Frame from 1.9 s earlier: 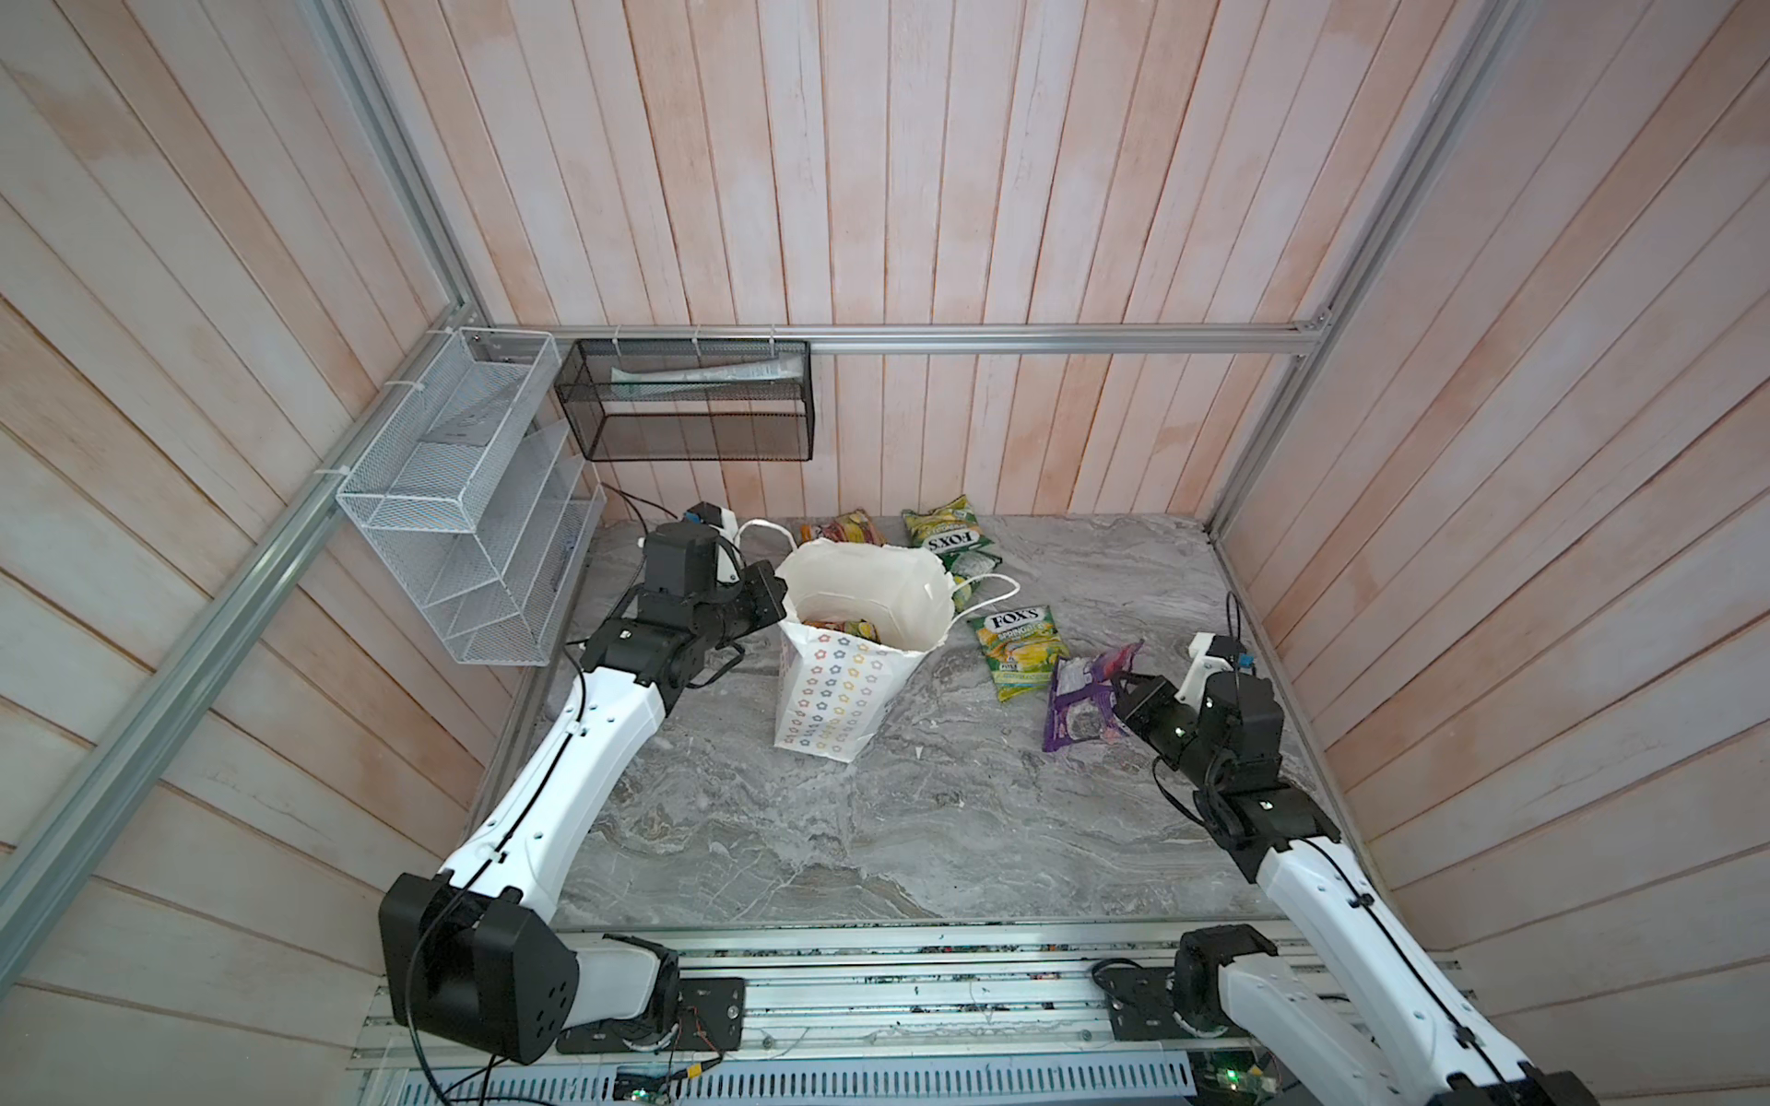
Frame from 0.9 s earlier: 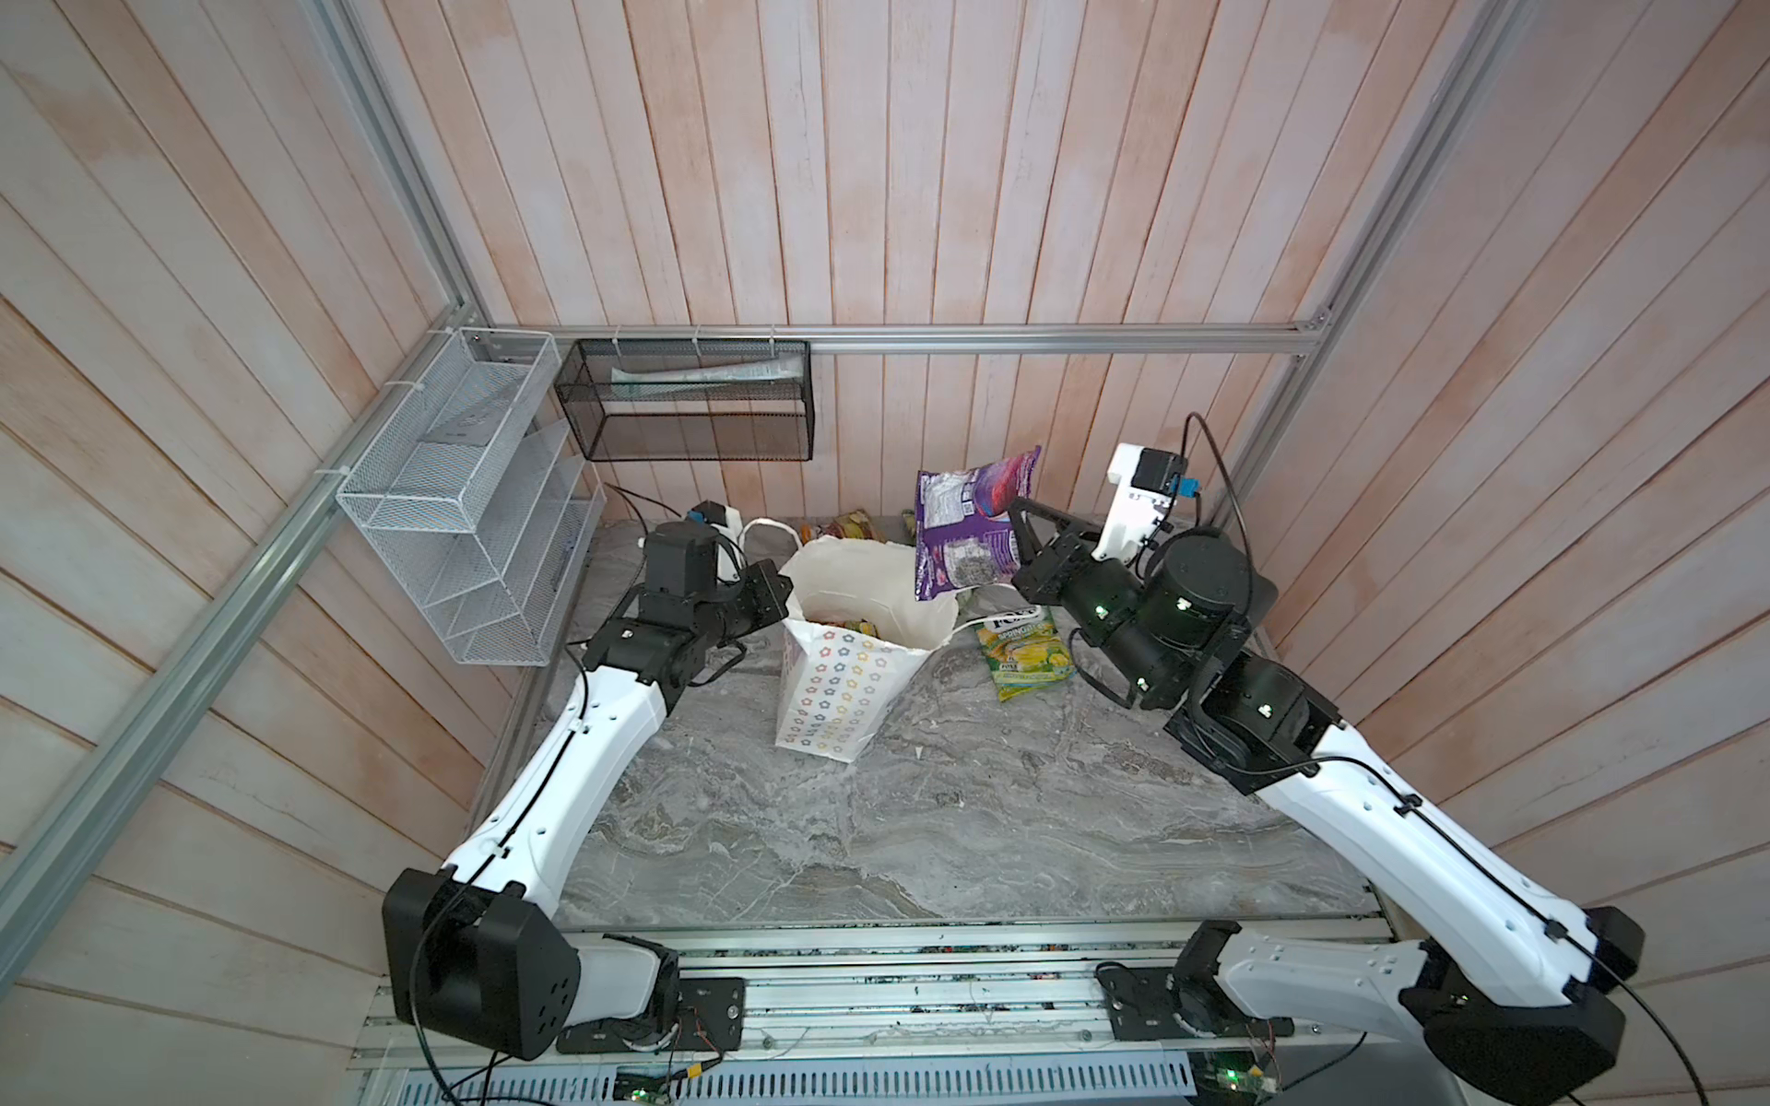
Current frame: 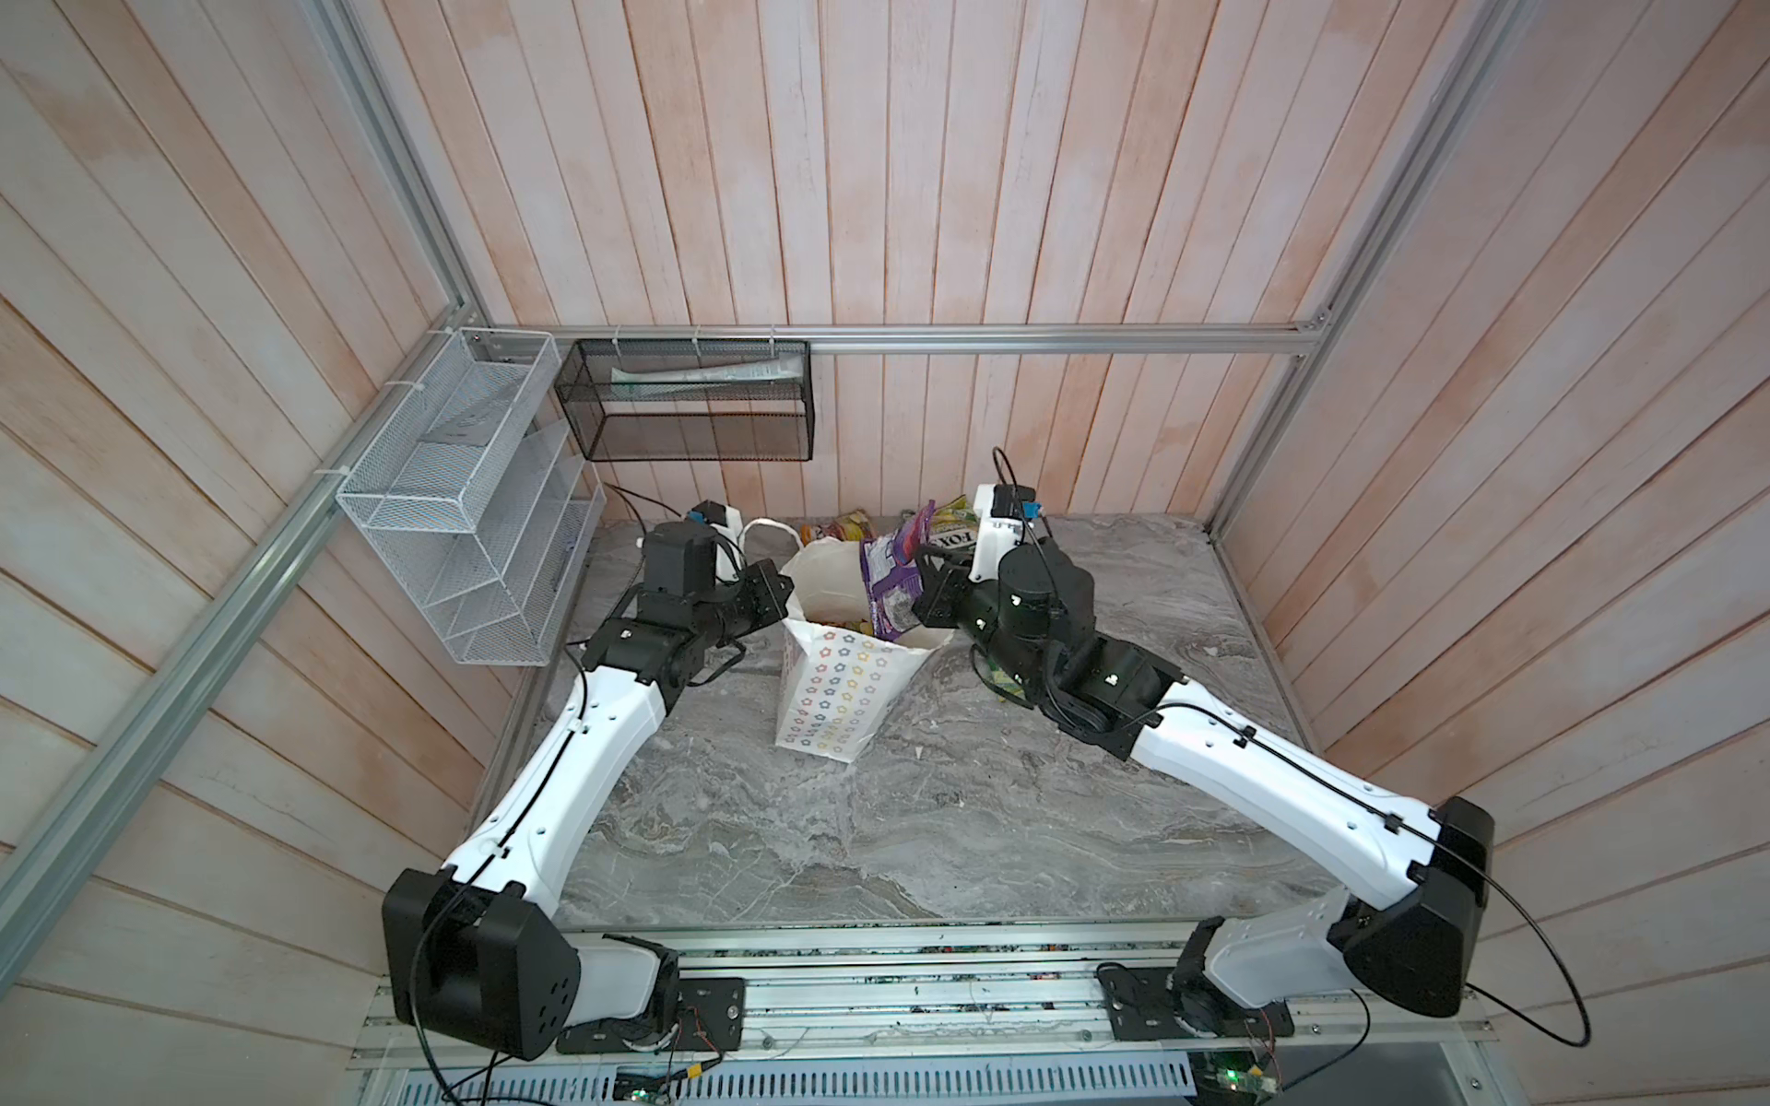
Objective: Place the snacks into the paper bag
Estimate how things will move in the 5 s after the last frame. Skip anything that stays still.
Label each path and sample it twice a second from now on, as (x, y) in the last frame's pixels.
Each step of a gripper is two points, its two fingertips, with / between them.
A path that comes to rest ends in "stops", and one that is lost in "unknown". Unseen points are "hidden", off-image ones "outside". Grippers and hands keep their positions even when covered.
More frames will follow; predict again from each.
purple snack packet: (896, 572) (855, 600) (864, 615) (874, 630) (882, 641) stops
yellow-green Fox's candy packet: (1021, 653) (1021, 653) (1021, 653) (1021, 653) (1021, 653) (1019, 653) (1016, 651) (1020, 651) (1051, 633) (1069, 613) (1046, 577)
robot's right gripper: (918, 549)/(918, 549) (869, 578)/(870, 579) (871, 533)/(918, 538) (1117, 570)/(1161, 599) (1085, 645)/(1124, 675) (1053, 651)/(1086, 675) (1046, 659)/(1065, 673) (1054, 663)/(1055, 664) (1075, 632)/(1076, 632) (1092, 617)/(1093, 617) (1075, 582)/(1076, 582)

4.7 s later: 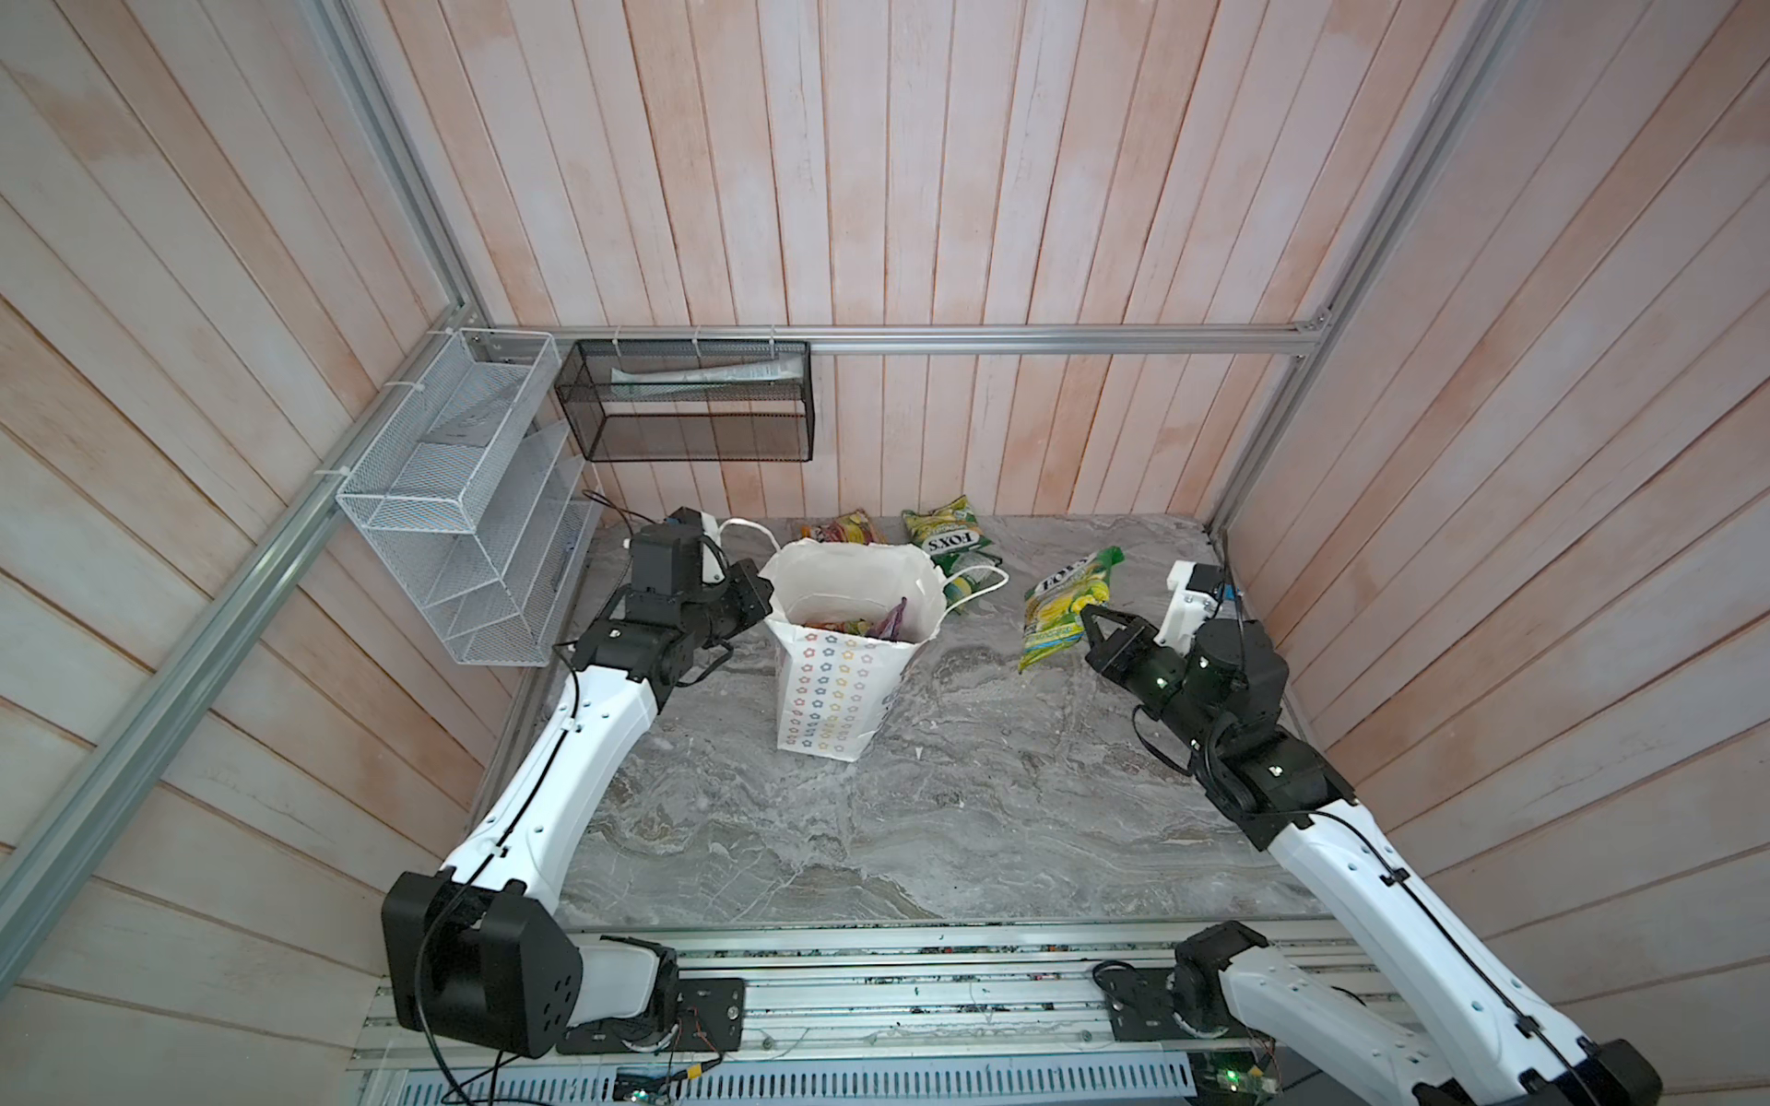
yellow-green Fox's candy packet: (1067, 608) (1016, 557) (930, 538) (865, 554) (853, 566) (848, 560) (839, 556) (836, 571) (826, 614) (831, 630) (832, 630)
robot's right gripper: (1086, 609)/(1087, 609) (1054, 565)/(1054, 565) (944, 533)/(945, 533) (866, 556)/(867, 556) (860, 575)/(861, 575) (875, 553)/(876, 553) (854, 526)/(854, 526) (835, 560)/(836, 560) (823, 599)/(826, 599) (838, 574)/(863, 573) (947, 520)/(990, 525)

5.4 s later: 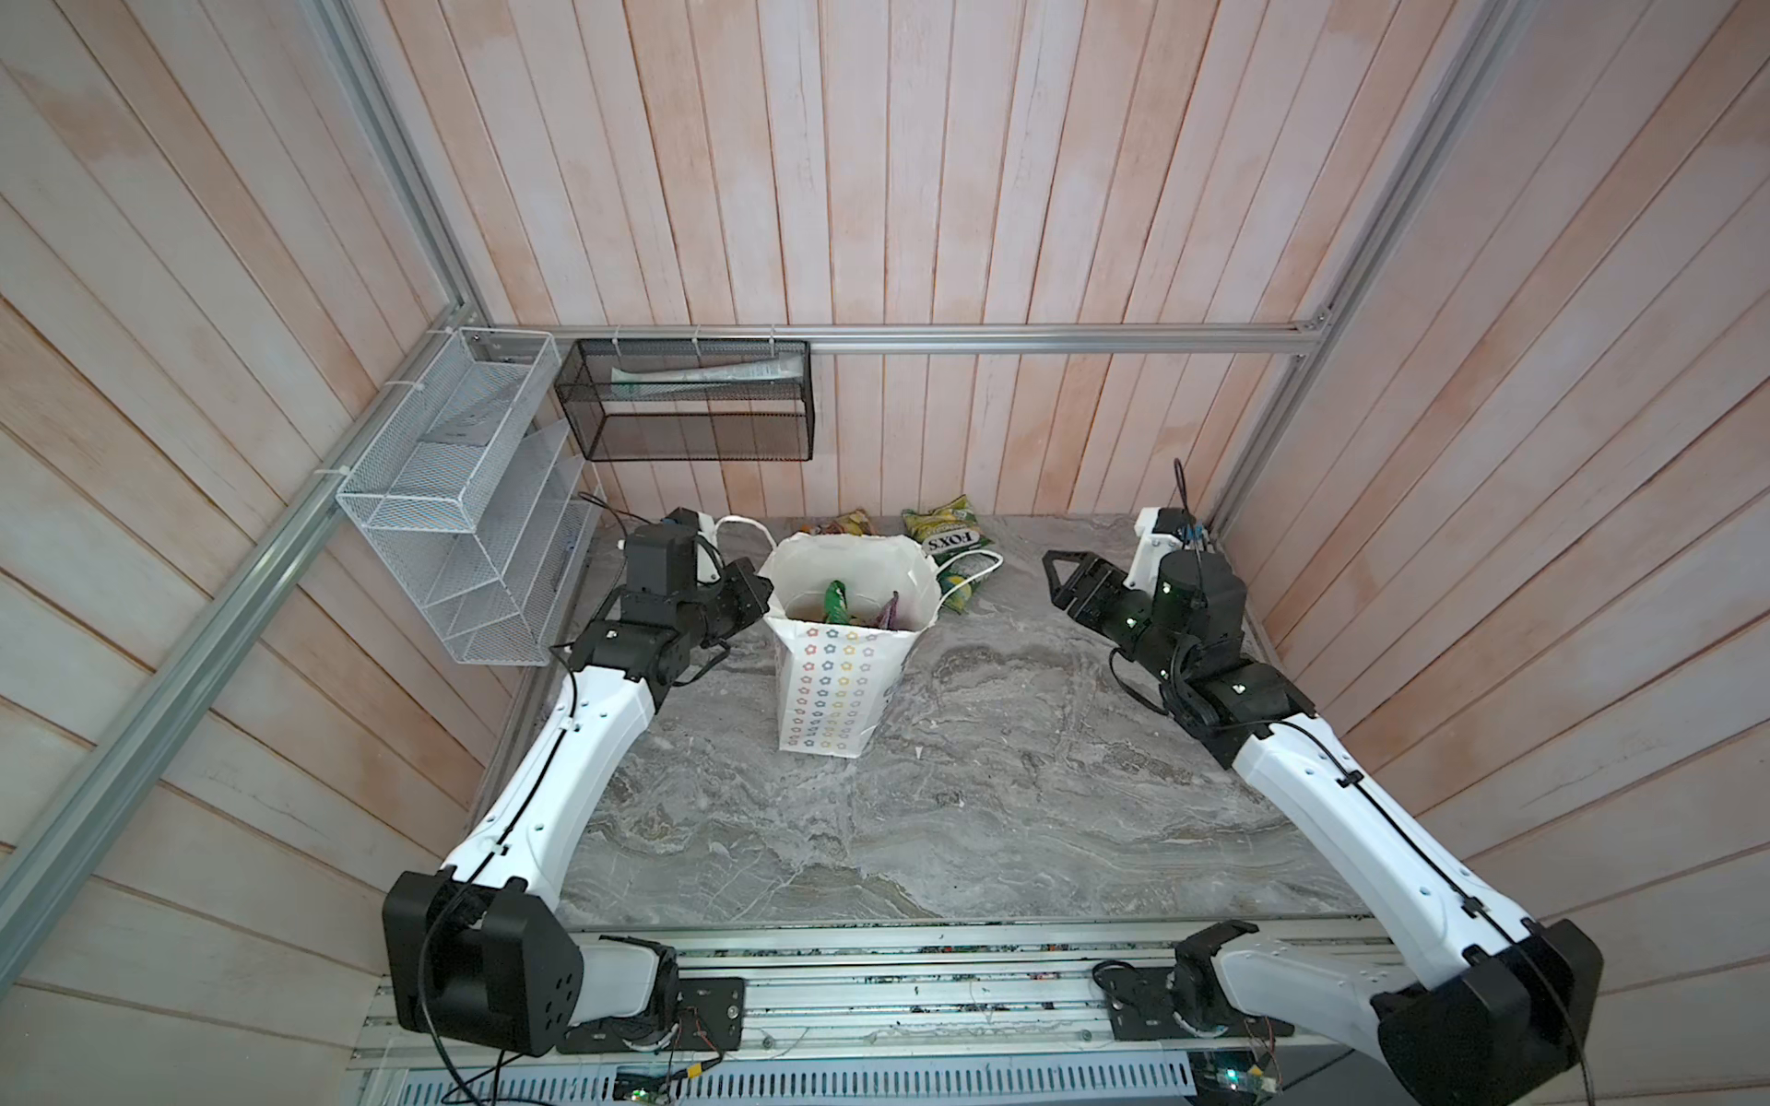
yellow-green Fox's candy packet: (943, 531) (943, 531) (942, 530) (940, 529) (938, 528) (955, 512) (985, 465) (926, 457) (871, 545) stops
robot's right gripper: (1046, 556)/(1081, 576) (1026, 570)/(1057, 596) (986, 528)/(1007, 550) (962, 519)/(979, 539) (956, 533)/(962, 542) (966, 529)/(966, 530) (1006, 458)/(1006, 459) (955, 448)/(955, 448) (897, 543)/(897, 543) (883, 548)/(883, 548) (891, 534)/(891, 533)

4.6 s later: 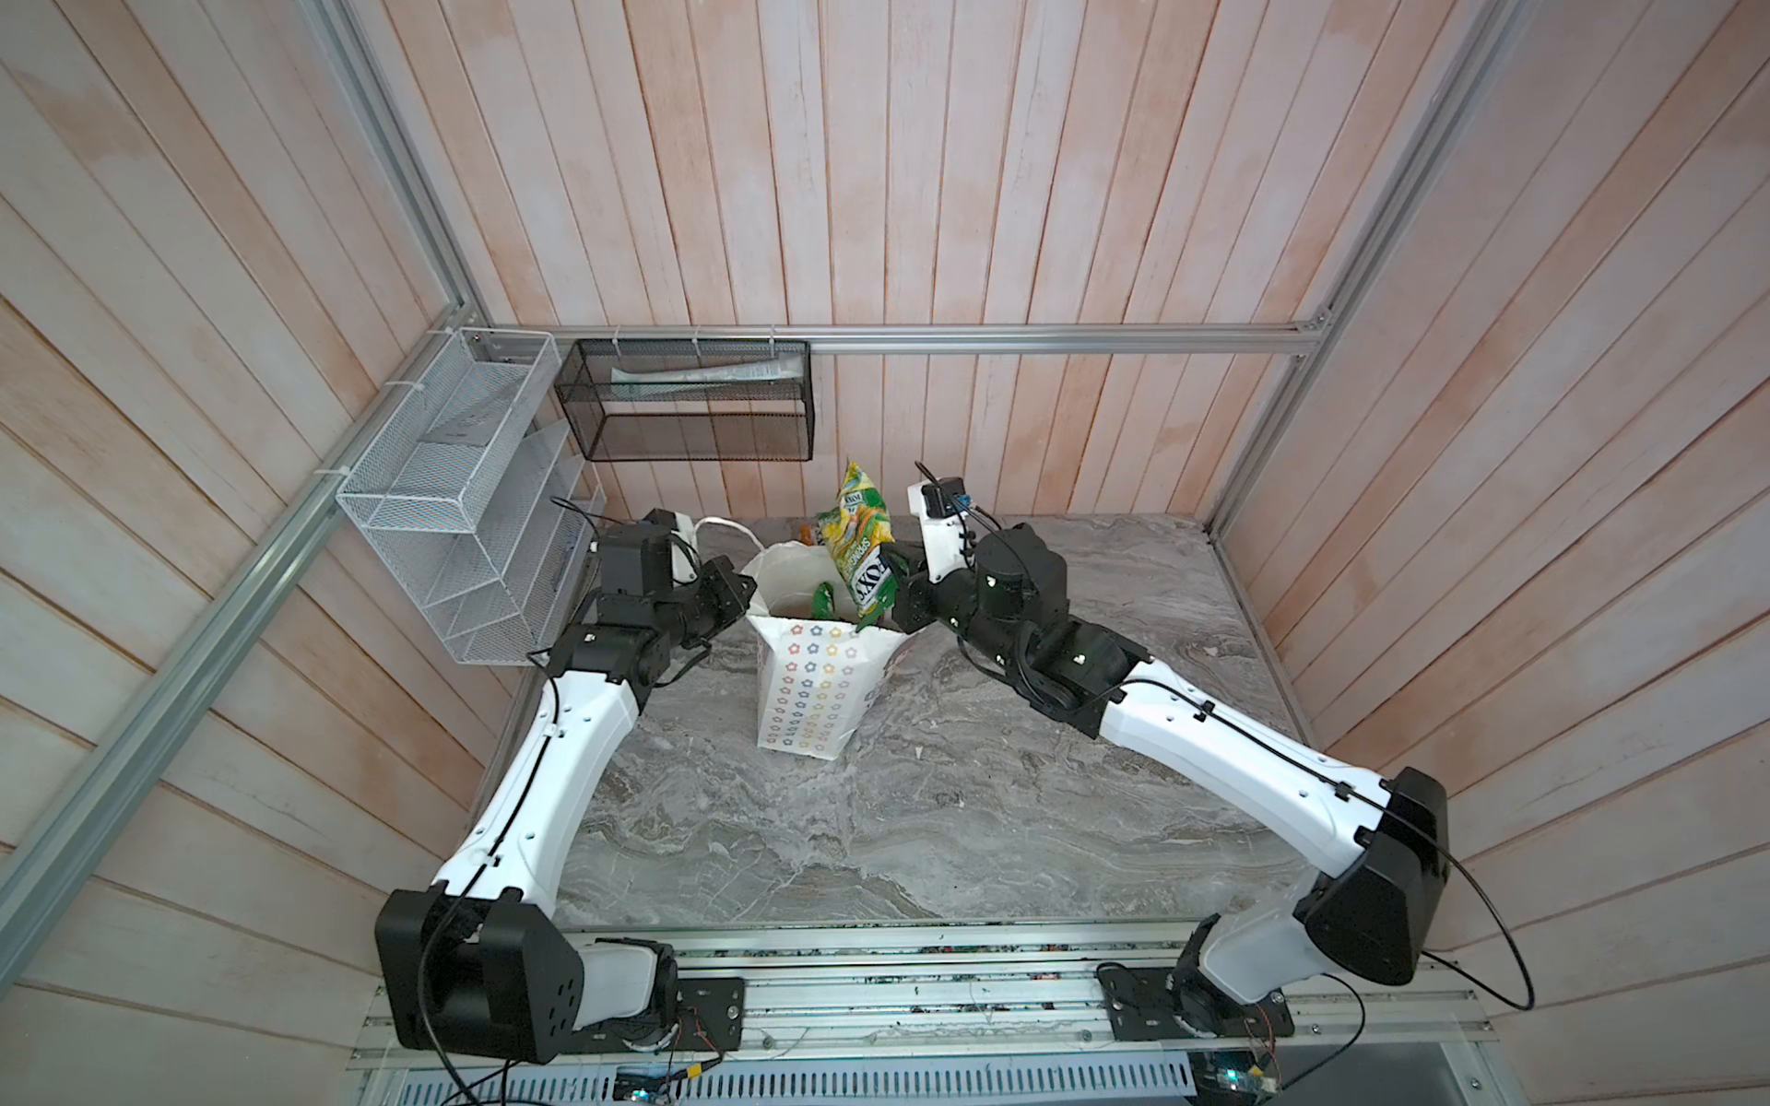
yellow-green Fox's candy packet: (860, 545) (868, 536) (851, 576) (842, 579) (830, 586) (844, 600) (844, 600) (841, 601) (836, 602) (839, 591) (850, 562)
robot's left gripper: (753, 583)/(754, 583) (749, 583)/(750, 582) (745, 583)/(746, 582) (744, 583)/(744, 582) (743, 582)/(743, 581) (742, 582)/(743, 581) (742, 582)/(743, 581) (732, 575)/(744, 566) (689, 570)/(731, 548) (699, 536)/(710, 530) (723, 473)/(724, 473)
robot's right gripper: (882, 546)/(883, 546) (889, 538)/(890, 538) (877, 586)/(877, 585) (866, 599)/(867, 599) (843, 591)/(849, 583) (904, 497)/(977, 487) (951, 555)/(999, 581) (948, 572)/(948, 572) (928, 564)/(928, 565) (933, 565)/(934, 566) (904, 483)/(905, 483)

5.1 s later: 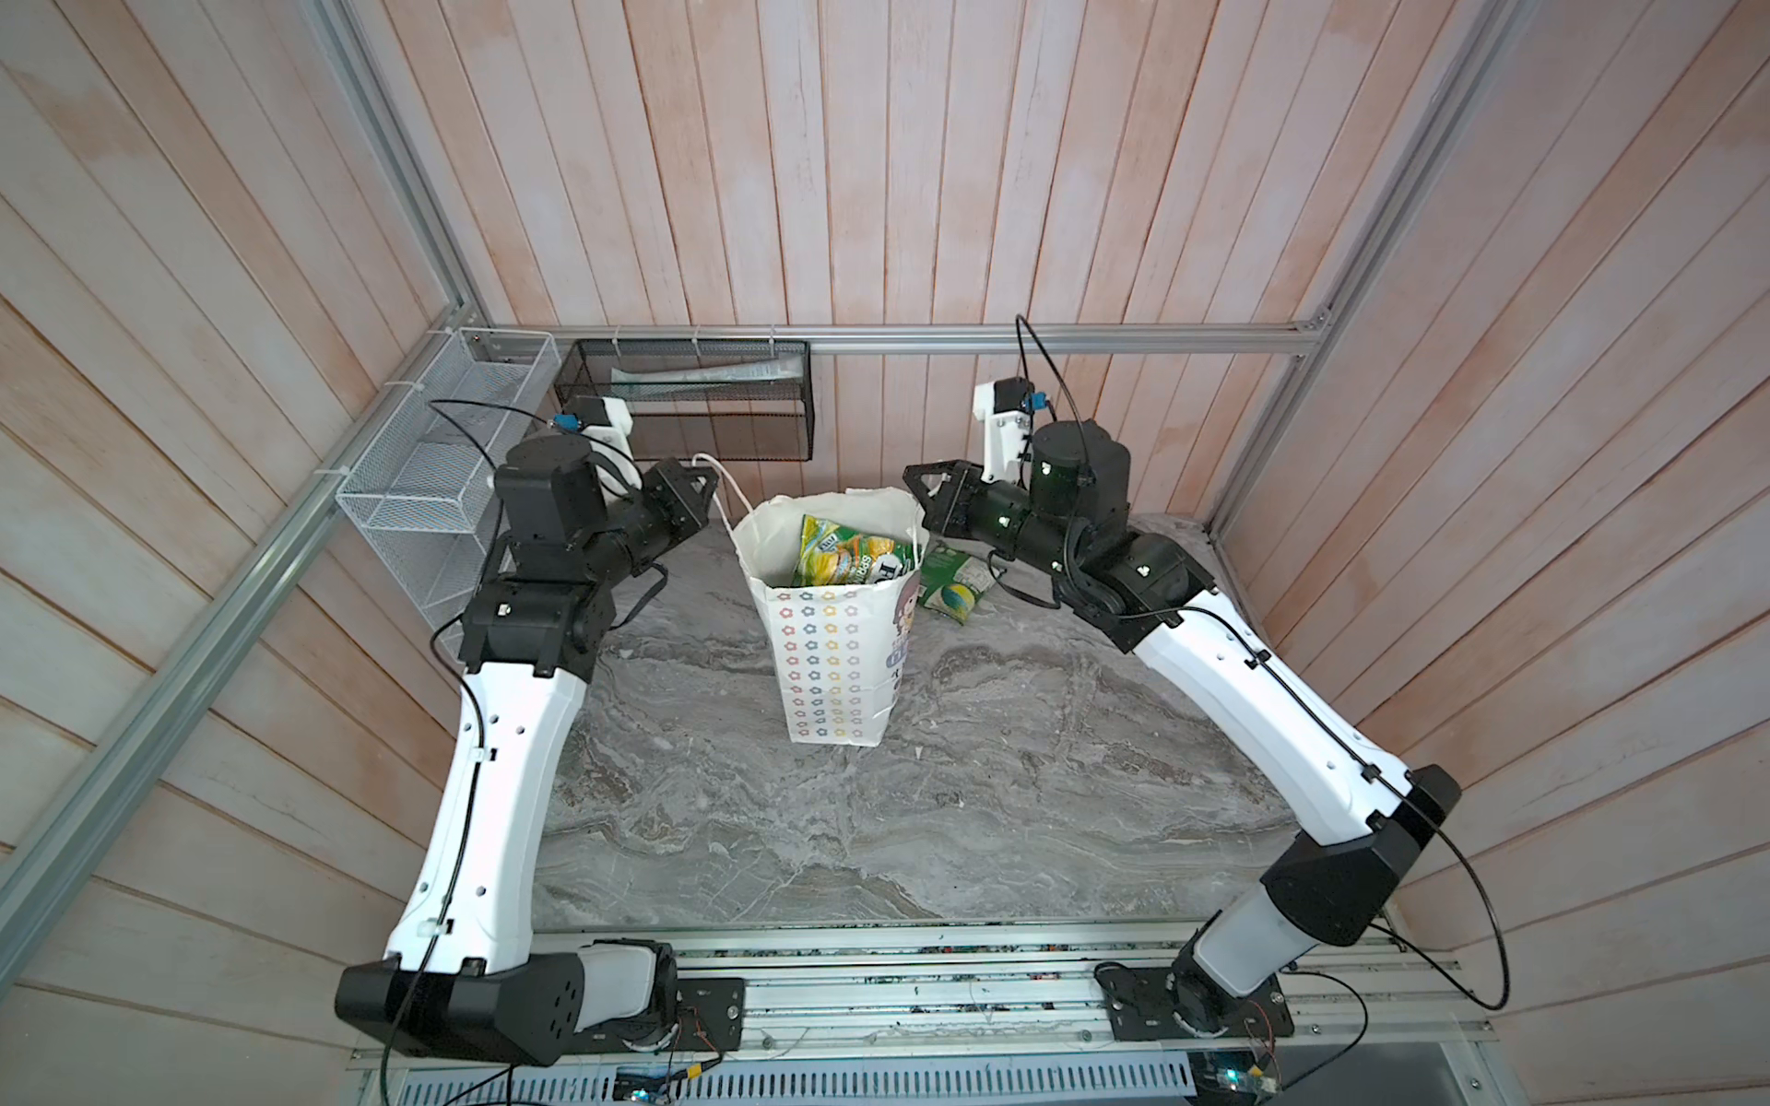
white patterned paper bag: (832, 611) (812, 666) (781, 669) (779, 680) (811, 686) stops
yellow-green Fox's candy packet: (852, 556) (820, 623) (788, 628) (781, 643) (811, 653) stops
robot's left gripper: (713, 475)/(714, 475) (717, 533)/(718, 532) (689, 573)/(690, 572) (684, 576)/(685, 576) (695, 603)/(696, 603) stops
robot's right gripper: (904, 474)/(905, 474) (866, 534)/(866, 535) (844, 584)/(845, 584) (853, 566)/(853, 566) (866, 572)/(903, 573) (938, 543)/(996, 556) (1039, 564)/(1079, 596) (973, 598)/(1005, 625) (947, 597)/(971, 618) (943, 599)/(956, 613) (965, 618)/(966, 620)

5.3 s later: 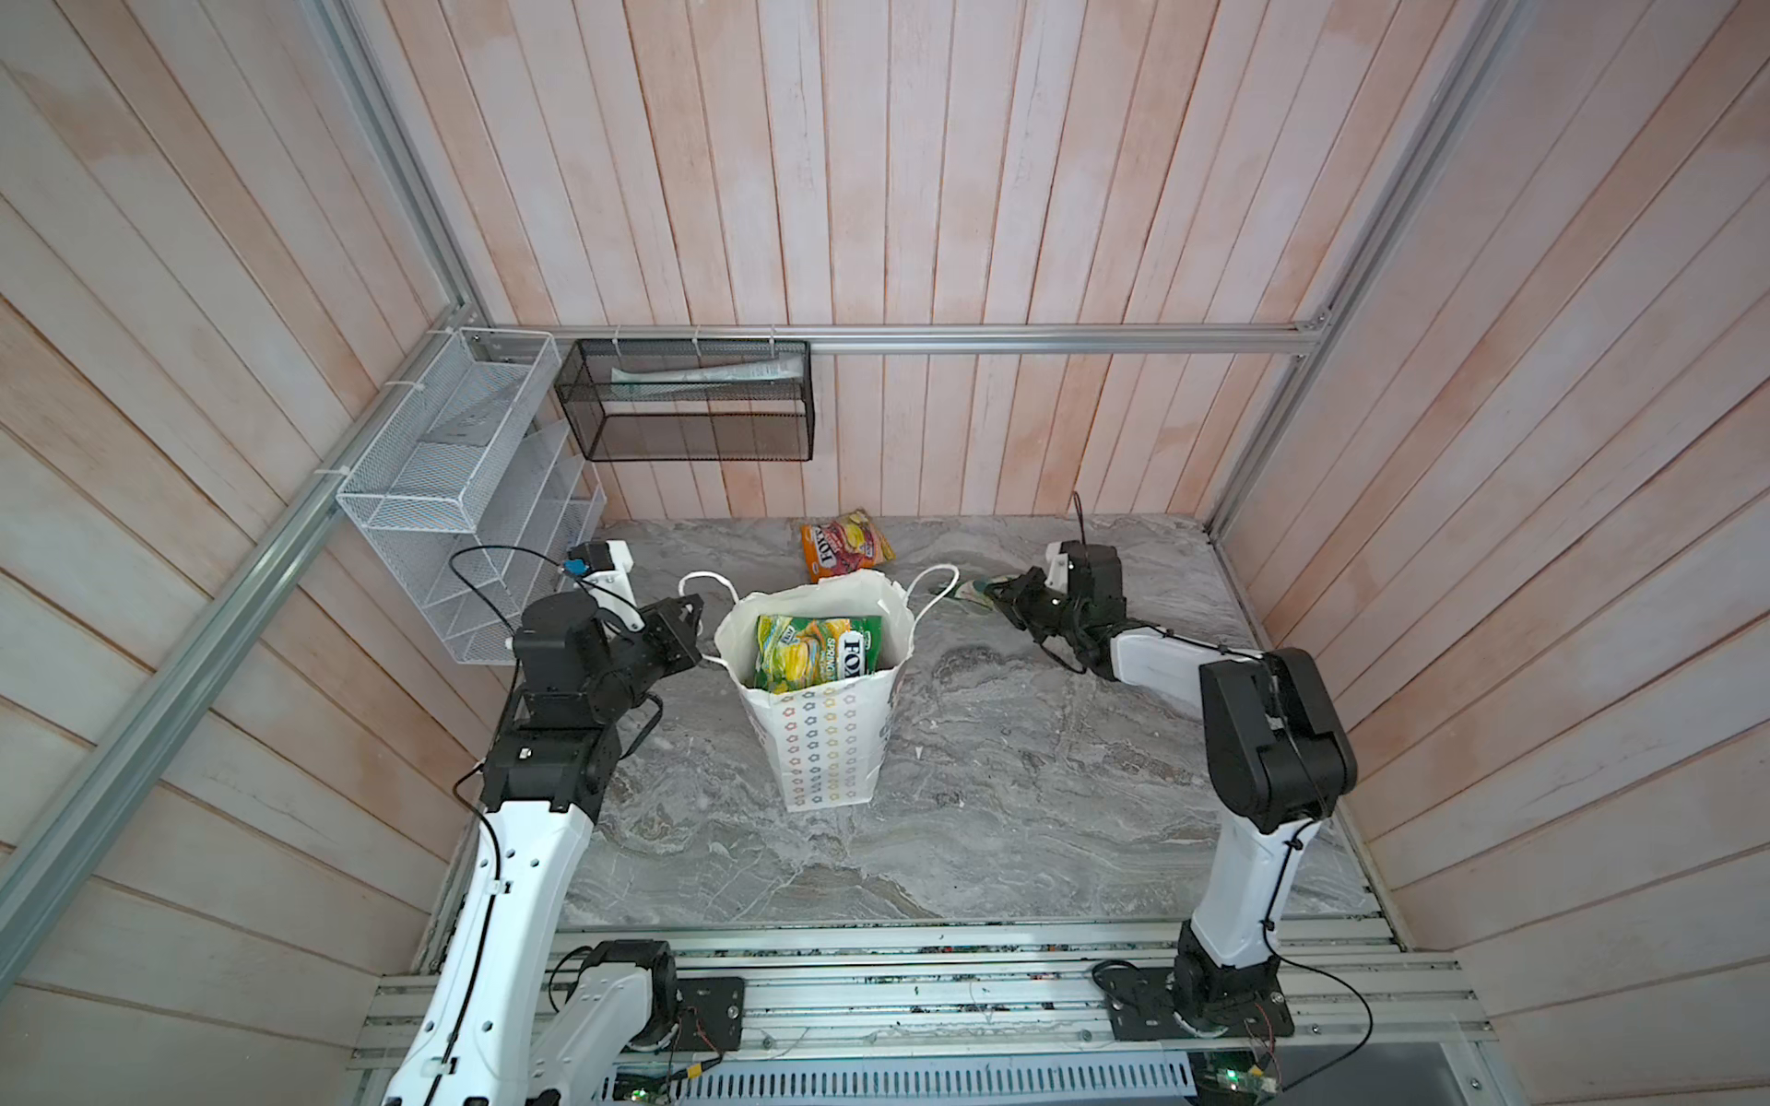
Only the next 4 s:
green snack packet: (990, 592) (990, 539) (914, 534) (807, 603) (815, 624) (811, 653) stops
robot's left gripper: (699, 602)/(700, 601) (700, 601)/(700, 600) (699, 601)/(700, 601) (696, 600)/(697, 600) (696, 600)/(696, 600) (696, 600)/(696, 600) (695, 600)/(696, 600) (666, 611)/(667, 610) (627, 617)/(628, 616)
robot's right gripper: (986, 590)/(987, 592) (1021, 541)/(1022, 543) (887, 527)/(890, 526) (799, 606)/(802, 606) (803, 609)/(806, 609) (789, 623)/(807, 620) (840, 582)/(888, 574) (1003, 539)/(1044, 555) (950, 561)/(982, 579)

